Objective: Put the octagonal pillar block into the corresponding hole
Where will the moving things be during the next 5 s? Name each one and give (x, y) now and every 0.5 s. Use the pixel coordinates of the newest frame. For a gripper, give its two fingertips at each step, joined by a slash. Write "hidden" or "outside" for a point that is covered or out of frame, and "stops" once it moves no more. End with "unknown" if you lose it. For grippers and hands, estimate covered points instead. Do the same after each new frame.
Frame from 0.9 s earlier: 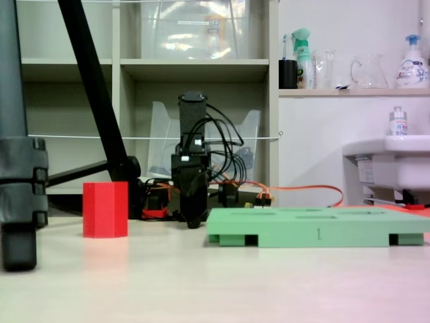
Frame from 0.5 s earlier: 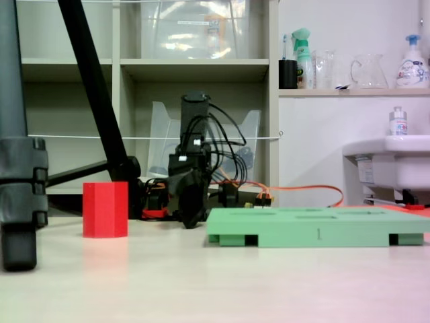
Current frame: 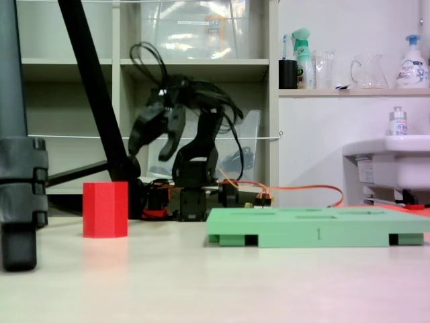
red octagonal block: (105, 209) (105, 209) (105, 209) (105, 209) (108, 209) (111, 208) (163, 198) (226, 185) (290, 173) (302, 174) (300, 177)
gripper: (134, 159)/(154, 162) (110, 143)/(144, 149) (84, 165)/(130, 168) (79, 189)/(126, 191) (80, 207)/(125, 208) (89, 201)/(127, 201) (132, 168)/(170, 168) (235, 155)/(270, 153) (279, 161)/(312, 155) (290, 175)/(322, 170) (281, 170)/(313, 164)

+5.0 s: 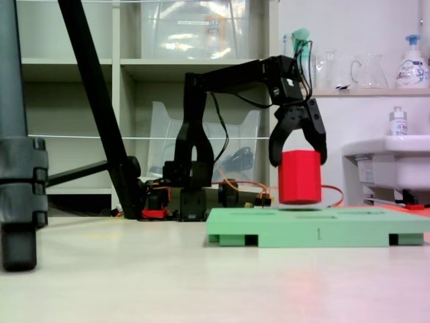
red octagonal block: (300, 177) (300, 182) (300, 187) (300, 190) (300, 192) (302, 204) (303, 202) (302, 203) stops
gripper: (281, 170)/(313, 164) (279, 179)/(313, 172) (281, 178)/(316, 171) (279, 178)/(315, 170) (280, 181)/(315, 173) (286, 199)/(322, 192) (291, 193)/(332, 183) (295, 161)/(333, 148) (292, 165)/(327, 156) (299, 187)/(335, 179) (248, 124)/(265, 141)

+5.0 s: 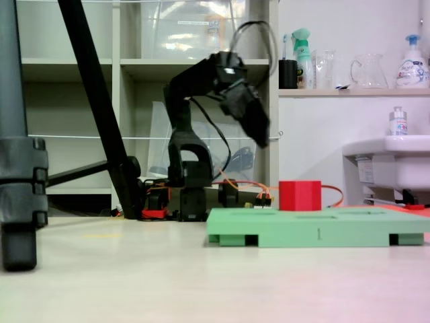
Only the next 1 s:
gripper: (248, 124)/(265, 141) (194, 166)/(198, 195) (194, 207)/(196, 231)

